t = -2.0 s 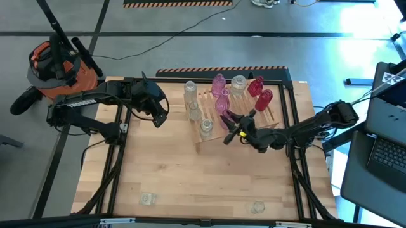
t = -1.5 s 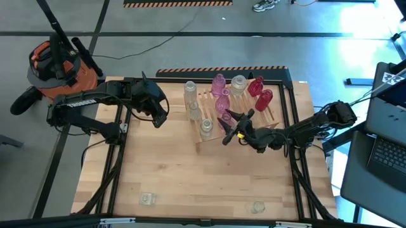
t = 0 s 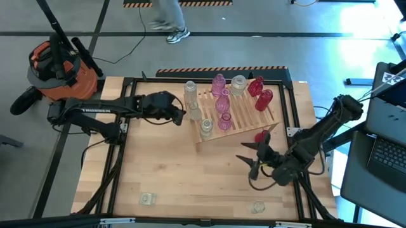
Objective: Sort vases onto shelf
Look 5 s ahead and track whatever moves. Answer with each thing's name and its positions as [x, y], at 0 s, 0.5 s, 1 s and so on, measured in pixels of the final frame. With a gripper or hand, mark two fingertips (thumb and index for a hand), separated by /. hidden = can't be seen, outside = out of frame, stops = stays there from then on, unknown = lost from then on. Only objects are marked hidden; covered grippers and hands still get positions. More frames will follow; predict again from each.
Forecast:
wooden slatted shelf: [234, 113] [234, 113] [234, 113] [233, 110] [231, 107] [230, 106] [228, 104] [227, 102] [227, 102] [226, 101] [226, 99]
small pink vase: [225, 121] [225, 121] [225, 121] [225, 118] [224, 115] [222, 114] [219, 112] [217, 110] [217, 109] [217, 109] [215, 105]
orange vacuum cleaner: [63, 71] [63, 71] [63, 71] [63, 71] [63, 71] [63, 71] [63, 71] [59, 68] [50, 61] [41, 53] [22, 40]
human hand: outside outside outside outside outside outside outside [53, 42]/[45, 47] [41, 32]/[34, 37] [29, 22]/[22, 26] [9, 9]/[3, 15]
robot's left gripper: [186, 112]/[186, 112] [185, 119]/[185, 119] [183, 129]/[183, 129] [183, 133]/[183, 133] [182, 134]/[182, 134] [180, 135]/[180, 135] [180, 138]/[180, 138] [180, 140]/[180, 140] [192, 142]/[192, 142] [191, 129]/[191, 129] [189, 123]/[189, 123]
robot's right gripper: [237, 154]/[241, 145] [233, 145]/[238, 138] [222, 147]/[225, 142] [212, 142]/[214, 138] [204, 146]/[206, 142] [199, 144]/[200, 140] [187, 145]/[188, 142] [188, 146]/[190, 142] [213, 143]/[215, 139] [236, 137]/[238, 133] [247, 134]/[250, 130]

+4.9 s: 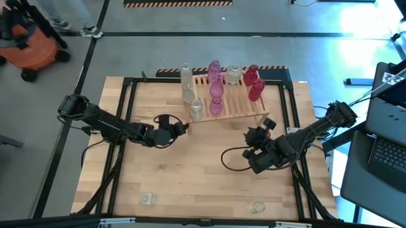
small pink vase: [216, 106] [214, 102] [212, 98] stops
orange vacuum cleaner: [27, 42] [9, 33] [2, 27] hidden hidden hidden hidden hidden hidden hidden hidden
robot's left gripper: [189, 125]/[189, 125] [188, 120]/[188, 120] [188, 114]/[188, 114] [188, 114]/[188, 114] [188, 114]/[188, 114] [182, 126]/[182, 126] [179, 122]/[179, 122] [179, 126]/[179, 126] [179, 127]/[179, 127] [180, 123]/[180, 123] [180, 123]/[180, 123]
robot's right gripper: [246, 132]/[248, 129] [254, 138]/[256, 135] [257, 140]/[260, 137] [255, 135]/[258, 131] [258, 136]/[261, 132] [261, 134]/[263, 129] [250, 113]/[252, 109] [279, 86]/[282, 83] [286, 115]/[287, 111] [270, 137]/[271, 130] [270, 140]/[272, 134]

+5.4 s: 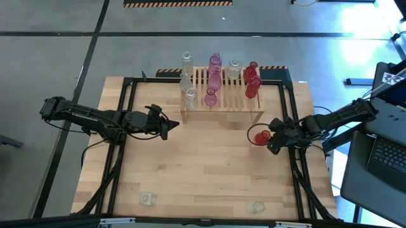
small round red vase: [262, 137] [259, 139] [256, 141] [252, 146] [251, 143] [253, 130] [255, 115] [256, 104] stops
robot's right gripper: [267, 139]/[272, 133] [260, 140]/[265, 134] [254, 142]/[258, 135] [247, 149]/[250, 142] [245, 145]/[247, 140] [247, 127]/[250, 120] [252, 106]/[257, 102] [250, 102]/[255, 98] [248, 100]/[255, 96] [249, 98]/[257, 92] [250, 93]/[258, 88]

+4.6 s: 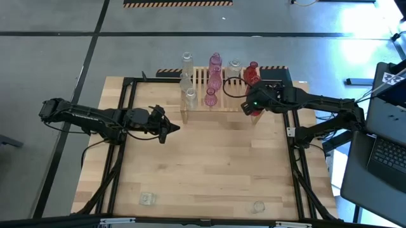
small round red vase: [256, 108] [258, 106] [258, 106] [257, 106] [257, 106] [257, 105] [257, 104] [256, 102] stops
robot's right gripper: [249, 97]/[257, 92] [249, 92]/[257, 87] [248, 92]/[256, 87] [248, 92]/[257, 87] [250, 83]/[260, 78] [250, 106]/[257, 97] [263, 119]/[267, 114] [261, 112]/[265, 109] [260, 109]/[264, 106] [257, 148]/[257, 143] [271, 191]/[270, 185]

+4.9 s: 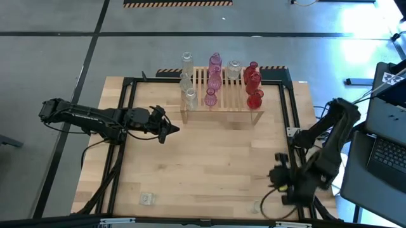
small round clear vase: [256, 207] [256, 207] [256, 207] [252, 201] [245, 188] [237, 148] [231, 100] [231, 77] hidden hidden hidden
robot's left gripper: [180, 129]/[180, 129] [180, 130]/[180, 130] [180, 133]/[180, 133] [180, 133]/[180, 133] [180, 133]/[180, 133] [180, 134]/[180, 134] [179, 125]/[179, 125] [177, 119]/[177, 119] stops
robot's right gripper: [268, 184]/[268, 177] [269, 211]/[267, 201] [257, 212]/[256, 197] [251, 206]/[251, 194] [239, 192]/[240, 184] [232, 154]/[235, 146] [226, 96]/[231, 89] [227, 81]/[231, 75] [225, 77]/[230, 71] [225, 76]/[230, 71] [227, 73]/[233, 68]

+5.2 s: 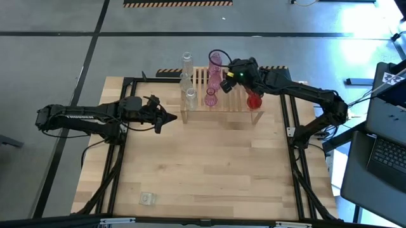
robot's left gripper: [177, 117]/[177, 117] [177, 117]/[177, 117] [177, 117]/[177, 117] [177, 116]/[177, 116] [177, 116]/[177, 116] [177, 116]/[177, 116] [177, 116]/[177, 116] [177, 116]/[177, 116] [177, 119]/[177, 119] [177, 119]/[177, 119] [163, 140]/[163, 140]
robot's right gripper: [226, 72]/[232, 67] [224, 71]/[232, 65] [232, 68]/[238, 63] [232, 71]/[239, 66] [232, 72]/[239, 66] [234, 66]/[241, 60] [234, 70]/[240, 64] [231, 77]/[238, 71] [227, 80]/[239, 70] [225, 72]/[236, 61] [213, 115]/[212, 99]

